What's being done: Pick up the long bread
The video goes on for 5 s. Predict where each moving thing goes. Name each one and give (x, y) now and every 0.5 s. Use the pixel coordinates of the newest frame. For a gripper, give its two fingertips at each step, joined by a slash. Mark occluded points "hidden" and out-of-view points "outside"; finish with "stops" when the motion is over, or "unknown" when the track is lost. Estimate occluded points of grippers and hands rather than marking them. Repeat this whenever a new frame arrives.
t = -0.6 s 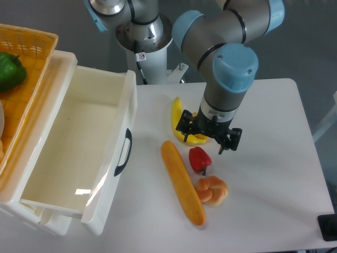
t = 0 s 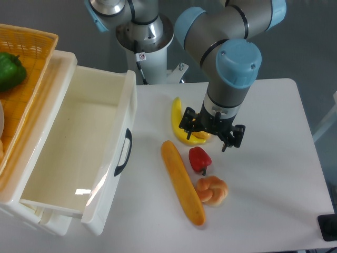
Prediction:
gripper: (222, 148)/(190, 137) (219, 154)/(188, 146) (216, 162)/(184, 158) (206, 164)/(176, 163) (200, 169)/(171, 168) (193, 175)/(164, 174) (196, 180)/(168, 179) (192, 181)/(173, 180) (183, 181)/(182, 181) (187, 181)/(187, 181) (177, 176)/(177, 176)

